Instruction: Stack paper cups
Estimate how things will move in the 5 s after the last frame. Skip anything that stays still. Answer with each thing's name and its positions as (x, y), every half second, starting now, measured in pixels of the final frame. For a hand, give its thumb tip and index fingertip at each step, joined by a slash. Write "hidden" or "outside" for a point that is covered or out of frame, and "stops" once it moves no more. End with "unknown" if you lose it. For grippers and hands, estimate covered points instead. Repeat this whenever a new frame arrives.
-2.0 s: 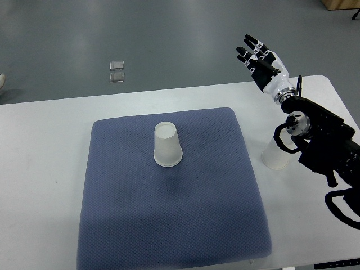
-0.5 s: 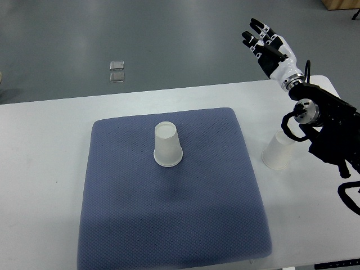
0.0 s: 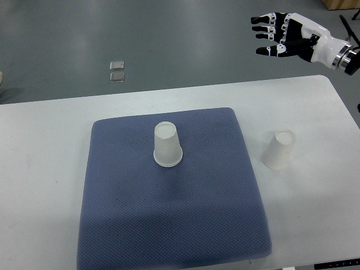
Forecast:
white paper cup: (278, 150) (278, 150) (278, 150) (278, 150) (278, 150) (278, 150) (278, 150) (278, 149) (277, 146) (276, 138) (275, 130)
right robot hand: (256, 51)/(251, 20) (290, 114)/(267, 91) (300, 134)/(274, 116) (292, 150)/(266, 134) (285, 156)/(260, 141) (289, 157)/(265, 142) (285, 159)/(263, 144) (282, 160)/(261, 146) (280, 156)/(261, 144) (278, 147)/(260, 136) (275, 139)/(259, 128)

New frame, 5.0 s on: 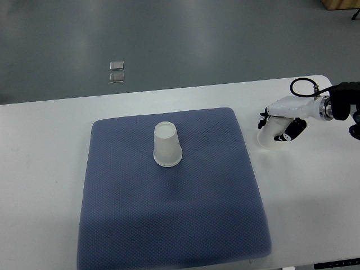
white paper cup: (274, 130) (244, 107) (210, 101) (181, 111) (176, 115) (171, 118) (167, 122) (167, 127) (168, 141) stops
right robot hand: (275, 139)/(259, 128) (246, 115)/(228, 105) (213, 108)/(192, 99) (184, 118)/(163, 111) (178, 121)/(157, 115) (173, 125)/(152, 119) (170, 129)/(149, 123) (170, 135)/(150, 127) (170, 134)/(144, 123) (187, 114)/(159, 97) (232, 90)/(199, 68)

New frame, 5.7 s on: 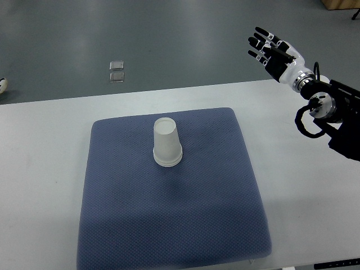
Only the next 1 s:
right robot hand: (294, 58)/(256, 28) (292, 75)/(259, 40) (283, 80)/(252, 43)

